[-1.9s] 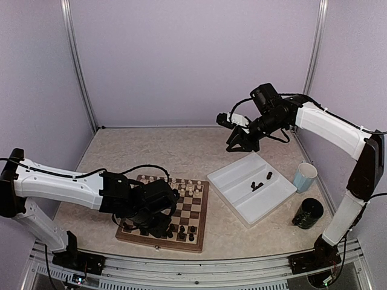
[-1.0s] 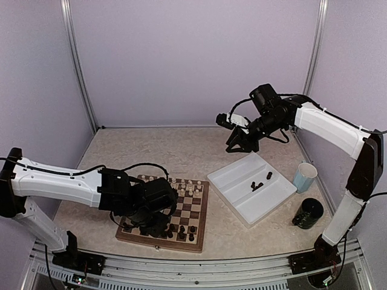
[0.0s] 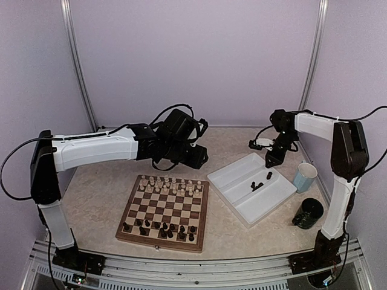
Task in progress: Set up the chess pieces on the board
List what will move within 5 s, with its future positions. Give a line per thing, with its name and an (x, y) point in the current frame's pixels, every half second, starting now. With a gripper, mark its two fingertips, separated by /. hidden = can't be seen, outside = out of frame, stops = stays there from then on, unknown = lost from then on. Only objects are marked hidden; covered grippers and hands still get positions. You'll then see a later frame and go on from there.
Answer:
black chess knight: (269, 175) (266, 175) (264, 174) (263, 174) (263, 175) (260, 177) (259, 179) (244, 153) (232, 151) (221, 149) (206, 160)
robot's left gripper: (196, 155)/(207, 159) (196, 156)/(207, 160) (193, 157)/(204, 161) (194, 158)/(205, 161) (195, 159)/(206, 162) (199, 159)/(210, 162) (202, 160)/(213, 163) (197, 160)/(207, 161) (209, 148)/(216, 146) (212, 147)/(216, 145) (207, 153)/(209, 153)
robot's right gripper: (267, 167)/(269, 164) (273, 181)/(273, 176) (270, 175)/(269, 170) (268, 176)/(267, 171) (267, 177)/(266, 171) (265, 181)/(264, 176) (260, 182)/(260, 179) (247, 159)/(247, 156) (218, 146)/(218, 143) (216, 151)/(215, 147) (218, 155)/(217, 148)

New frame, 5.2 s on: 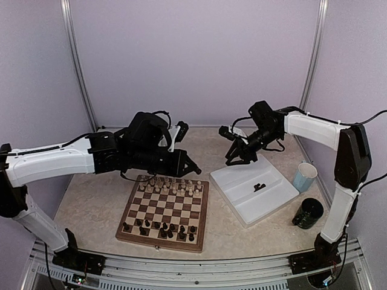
black chess knight: (197, 170) (157, 203) (131, 225) (134, 226) stops
robot's left gripper: (193, 167)/(195, 167) (138, 221)/(140, 221) (125, 221)/(127, 221) (131, 222)/(133, 222) (133, 227)/(135, 227) (131, 227)/(134, 227) (132, 226)/(136, 226) (133, 215)/(142, 215) (158, 138)/(172, 138) (191, 133)/(203, 134) (197, 138)/(209, 140)
robot's right gripper: (227, 164)/(227, 158) (228, 161)/(229, 155) (229, 163)/(230, 157) (229, 165)/(230, 158) (230, 166)/(231, 160) (230, 167)/(231, 161) (230, 167)/(231, 161) (230, 166)/(231, 160) (237, 135)/(242, 120) (261, 183)/(260, 175) (261, 186)/(259, 179)

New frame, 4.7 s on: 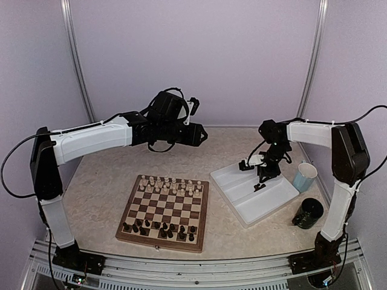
black chess pawn: (256, 185) (256, 185) (254, 184) (243, 169) (226, 151) (227, 150) (224, 141) (231, 132) (234, 132) stops
robot's left gripper: (195, 135)/(207, 137) (198, 137)/(209, 139) (200, 140)/(211, 141) (204, 144)/(213, 143) (219, 152)/(225, 149) (224, 151)/(226, 150) (219, 144)/(221, 143) (227, 129)/(230, 129) (231, 134)/(233, 133) stops
robot's right gripper: (261, 182)/(260, 175) (260, 185)/(259, 180) (257, 186)/(256, 183) (246, 160)/(246, 158) (229, 154)/(229, 152) (227, 154)/(227, 151) (241, 129)/(241, 127) (240, 133)/(237, 137) (237, 131)/(234, 135) stops

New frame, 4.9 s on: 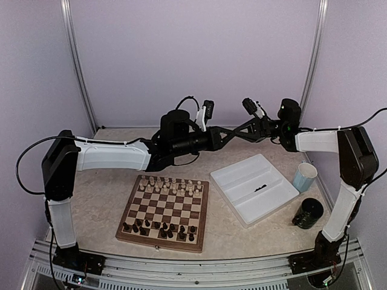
wooden chessboard: (165, 212) (165, 212) (165, 212) (165, 212) (166, 212) (169, 213) (176, 213) (181, 213) stops
black chess knight: (135, 228) (135, 228) (135, 228) (135, 228) (136, 228) (141, 229) (150, 232) (156, 234) stops
black chess pawn: (233, 133) (233, 133) (228, 110) (201, 130) (178, 150) (172, 168) (158, 197) (148, 218) (147, 222) (147, 224) (147, 225)
robot's left gripper: (231, 134)/(234, 134) (230, 133)/(234, 133) (195, 137)/(204, 136) (129, 173)/(137, 169) (117, 206)/(122, 204) (127, 217)/(129, 216) (128, 213)/(136, 210) (110, 167)/(119, 161) (110, 173)/(119, 167) (110, 174)/(119, 169) (111, 176)/(120, 171)
robot's right gripper: (235, 132)/(233, 134) (234, 132)/(233, 133) (230, 111)/(230, 111) (202, 119)/(202, 117) (180, 148)/(179, 145) (173, 166)/(172, 163) (158, 203)/(157, 200) (146, 215)/(145, 212) (145, 223)/(144, 220) (147, 226)/(145, 223) (147, 226)/(146, 224)

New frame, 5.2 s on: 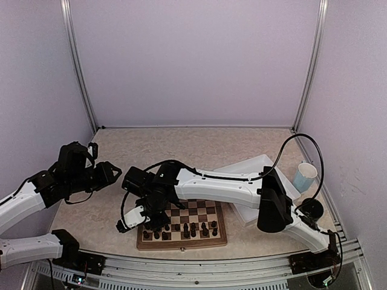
robot's left gripper: (111, 176)/(120, 171) (112, 177)/(121, 172) (115, 178)/(125, 173) (131, 154)/(140, 151) (197, 142)/(208, 145) (189, 122)/(209, 128) (193, 127)/(213, 134) (186, 131)/(206, 137) (186, 133)/(206, 139) (190, 138)/(208, 144) (187, 142)/(204, 147)
robot's right gripper: (147, 228)/(146, 225) (148, 231)/(145, 225) (151, 230)/(146, 221) (177, 176)/(174, 166) (263, 171)/(262, 165) (279, 195)/(278, 189) (280, 207)/(276, 201) (251, 214)/(245, 208) (250, 212)/(246, 207) (268, 201)/(267, 198) (266, 178)/(266, 175)

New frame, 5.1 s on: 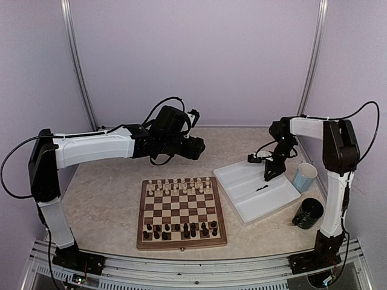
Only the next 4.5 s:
white divided tray: (256, 189) (258, 193) (256, 194) (255, 195) stops
tall black chess piece: (262, 188) (240, 198) (236, 198) (232, 198) (228, 198) (229, 198) (231, 196) (233, 187) (230, 168) (227, 158)
robot's left gripper: (187, 142)/(204, 148) (183, 144)/(200, 149) (184, 145)/(200, 149) (184, 145)/(201, 149) (184, 145)/(201, 149) (185, 145)/(201, 149) (185, 144)/(202, 147) (188, 139)/(204, 142) (208, 144)/(220, 146) (216, 155)/(223, 155)
robot's right gripper: (266, 181)/(266, 178) (251, 197)/(250, 195) (247, 198)/(245, 193) (239, 201)/(237, 197) (234, 193)/(234, 188) (233, 203)/(230, 195) (232, 203)/(229, 197) (238, 193)/(238, 190) (231, 163)/(230, 160) (228, 159)/(228, 157)

